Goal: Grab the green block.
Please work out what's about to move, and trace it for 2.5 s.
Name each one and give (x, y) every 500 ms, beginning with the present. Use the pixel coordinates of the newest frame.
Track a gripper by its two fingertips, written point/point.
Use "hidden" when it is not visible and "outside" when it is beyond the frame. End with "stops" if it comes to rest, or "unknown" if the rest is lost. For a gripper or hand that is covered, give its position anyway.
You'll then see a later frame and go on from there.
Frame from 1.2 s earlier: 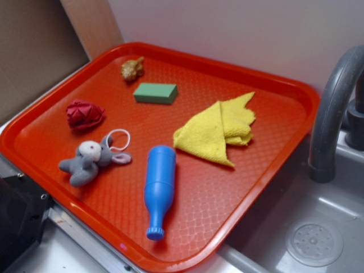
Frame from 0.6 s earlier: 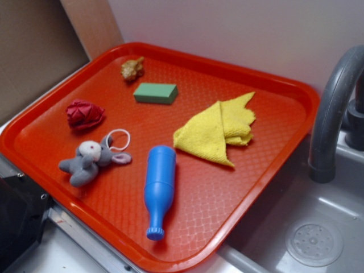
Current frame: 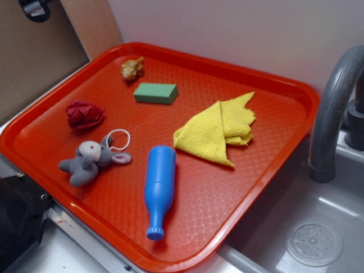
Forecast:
green block: (156, 93) (156, 93) (156, 93) (156, 93) (152, 93) (137, 69)
black robot gripper: (40, 18)/(60, 0) (89, 54)/(110, 19) (111, 80)/(135, 48) (134, 106)/(160, 77) (141, 111)/(157, 86) (134, 89)/(139, 65)

